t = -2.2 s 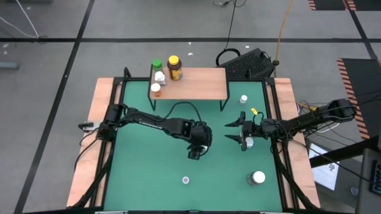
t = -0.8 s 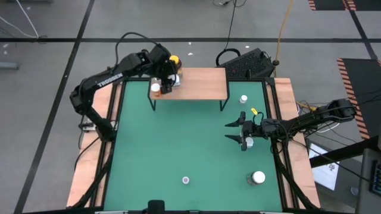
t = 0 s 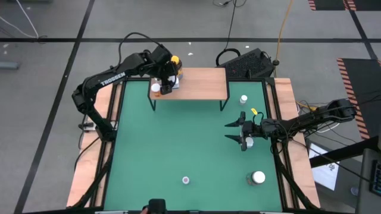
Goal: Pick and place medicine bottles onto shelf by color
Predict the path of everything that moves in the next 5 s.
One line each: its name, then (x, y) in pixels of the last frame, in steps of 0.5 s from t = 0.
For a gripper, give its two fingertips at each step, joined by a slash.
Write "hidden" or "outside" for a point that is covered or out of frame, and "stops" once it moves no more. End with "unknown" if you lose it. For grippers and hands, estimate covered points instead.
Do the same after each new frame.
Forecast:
small lavender-white bottle: (186, 180) (186, 180) (186, 180) (186, 180) (186, 180) (186, 180) (186, 180) (186, 180) (185, 172) (180, 139) (172, 99)
robot's left gripper: (173, 75)/(174, 84) (171, 72)/(173, 83) (182, 100)/(182, 111) (188, 162)/(184, 174) (189, 174)/(185, 185) (189, 174)/(184, 184) (189, 174)/(185, 185) (190, 174)/(185, 184) (188, 173)/(185, 179) (180, 131)/(181, 137) (170, 88)/(173, 92)

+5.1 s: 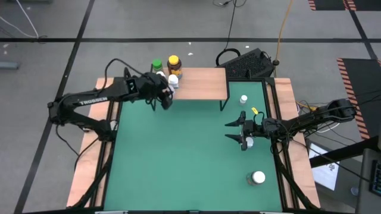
robot's left gripper: (169, 87)/(173, 92) (172, 88)/(175, 93) (171, 88)/(176, 93) (173, 83)/(179, 90) (184, 94)/(188, 104) (201, 118)/(203, 129) (211, 125)/(212, 135) (213, 124)/(215, 135) (211, 126)/(213, 136) (211, 124)/(212, 134) (208, 126)/(209, 136)
robot's right gripper: (225, 134)/(225, 125) (225, 134)/(224, 125) (224, 134)/(224, 125) (224, 134)/(224, 125) (224, 134)/(224, 125) (224, 133)/(224, 124) (228, 124)/(231, 115) (245, 110)/(251, 103) (244, 108)/(250, 102) (247, 99)/(253, 94) (241, 97)/(247, 93)

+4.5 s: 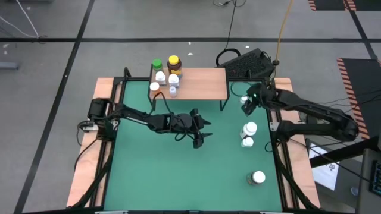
slim white bottle with red marking: (243, 100) (243, 100) (243, 100) (243, 100) (243, 99) (244, 100) (240, 117) (223, 141) (215, 146) (212, 144) (210, 140)
robot's left gripper: (211, 124)/(212, 134) (208, 126)/(209, 136) (207, 127)/(208, 136) (208, 126)/(209, 136) (209, 126)/(210, 136) (209, 126)/(210, 135) (211, 126)/(212, 136) (214, 134)/(213, 144) (214, 141)/(210, 153) (213, 145)/(211, 151) (215, 139)/(213, 146)
robot's right gripper: (247, 99)/(253, 94) (241, 97)/(247, 93) (241, 97)/(247, 92) (241, 98)/(247, 94) (241, 98)/(245, 94) (242, 100)/(245, 97) (239, 118)/(240, 113) (224, 147)/(221, 141) (216, 148)/(213, 142) (214, 146)/(210, 140) (215, 129)/(214, 118)

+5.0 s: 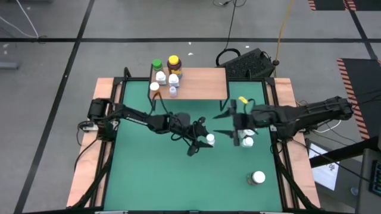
slim white bottle with red marking: (210, 140) (211, 135) (212, 130) (212, 129) (211, 129) (211, 130) (210, 130) (208, 131) (208, 132) (206, 133) (207, 137)
robot's left gripper: (215, 139)/(213, 146) (217, 135)/(216, 142) (217, 128)/(218, 135) (216, 126)/(217, 134) (216, 126)/(216, 134) (215, 126)/(216, 134) (215, 129)/(215, 135) (215, 128)/(215, 135) (214, 130)/(215, 137) (213, 131)/(213, 137) (213, 133)/(213, 140)
robot's right gripper: (215, 129)/(214, 118) (226, 138)/(225, 129) (223, 135)/(223, 125) (214, 134)/(215, 123) (211, 133)/(212, 125) (211, 132)/(211, 126) (211, 134)/(211, 126) (209, 134)/(209, 128) (209, 135)/(209, 127) (210, 137)/(210, 129) (211, 139)/(210, 130)

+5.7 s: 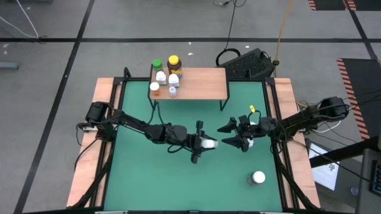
slim white bottle with red marking: (209, 144) (212, 138) (212, 139) (216, 139) (220, 135) (219, 136) (218, 133) (218, 133) (218, 133) (215, 125) (204, 89)
robot's left gripper: (217, 140)/(216, 147) (219, 134)/(219, 142) (220, 134)/(219, 142) (218, 132)/(218, 141) (210, 126)/(210, 139) (214, 127)/(214, 140) (215, 127)/(215, 140) (215, 126)/(216, 139) (216, 128)/(217, 136) (214, 125)/(214, 132) (202, 88)/(204, 95)
robot's right gripper: (221, 139)/(217, 130) (222, 141)/(216, 131) (216, 141)/(211, 133) (215, 141)/(212, 136) (225, 138)/(221, 132) (223, 137)/(220, 131) (222, 135)/(219, 129) (222, 135)/(220, 129) (222, 135)/(220, 129) (223, 137)/(219, 127) (218, 128)/(218, 118)

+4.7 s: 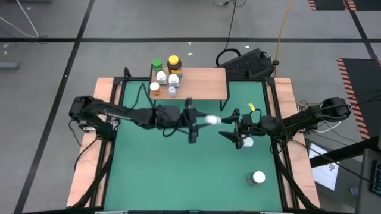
slim white bottle with red marking: (213, 120) (198, 69) (195, 63) (191, 65) (189, 68) hidden hidden (189, 71) stops
robot's left gripper: (210, 115)/(211, 122) (195, 65)/(199, 71) (195, 59)/(197, 64) (188, 62)/(191, 67) (187, 64)/(189, 69) (187, 65)/(190, 69) (186, 65)/(190, 71) (185, 60)/(189, 67) (159, 56)/(165, 64) (163, 58)/(169, 65) (167, 60)/(173, 68)

